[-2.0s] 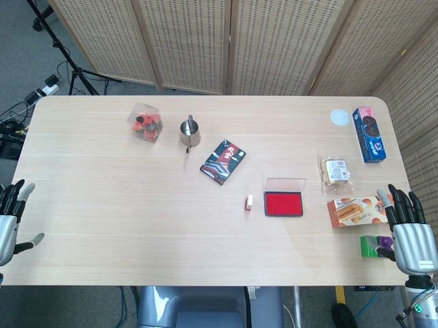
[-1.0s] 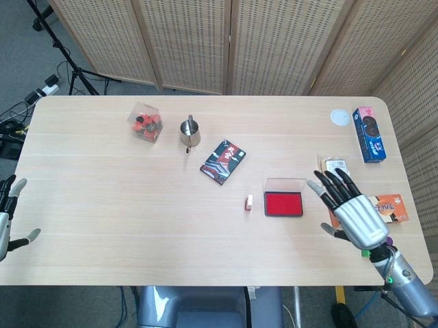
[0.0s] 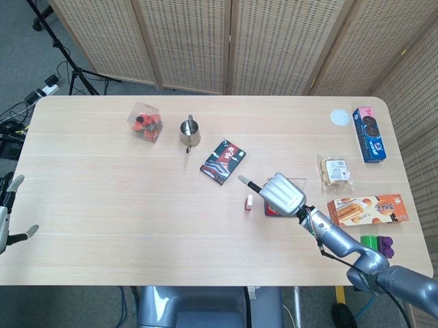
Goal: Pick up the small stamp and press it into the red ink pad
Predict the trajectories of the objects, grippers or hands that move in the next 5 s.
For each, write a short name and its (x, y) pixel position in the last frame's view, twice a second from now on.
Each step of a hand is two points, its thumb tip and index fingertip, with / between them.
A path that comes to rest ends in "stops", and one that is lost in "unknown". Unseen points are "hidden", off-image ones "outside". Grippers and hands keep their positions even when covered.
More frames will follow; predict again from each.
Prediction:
small white and red stamp: (249, 202) (249, 202) (249, 202) (249, 202) (245, 203) (240, 202) stops
right robot hand: (269, 207)/(239, 176) (266, 208)/(237, 178) (261, 208)/(233, 178) (253, 204)/(227, 171) (247, 206)/(223, 170) (240, 206)/(219, 172) (246, 208)/(228, 185) (245, 207)/(231, 191) (241, 206)/(233, 193) (240, 206)/(233, 195) (242, 204)/(237, 197)

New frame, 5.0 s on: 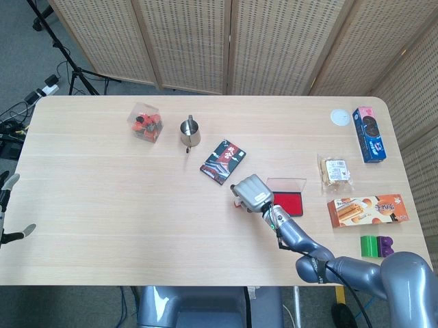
small white and red stamp: (240, 201) (240, 201) (261, 191) (283, 197) (280, 200) (281, 202) (281, 202) (281, 201) (281, 201) (292, 222) (296, 225)
left robot hand: (35, 225)/(18, 174) (36, 225)/(20, 175) (38, 227)/(23, 176) (40, 228)/(27, 177) (41, 228)/(27, 178) (41, 228)/(27, 178) (41, 228)/(27, 178) (41, 228)/(27, 178) (41, 228)/(28, 178) stops
right robot hand: (242, 204)/(237, 197) (242, 204)/(238, 197) (265, 195)/(260, 187) (286, 202)/(281, 193) (283, 204)/(279, 196) (284, 205)/(280, 197) (283, 205)/(279, 197) (284, 205)/(280, 197) (284, 204)/(281, 196) (296, 224)/(292, 217) (300, 228)/(296, 221)

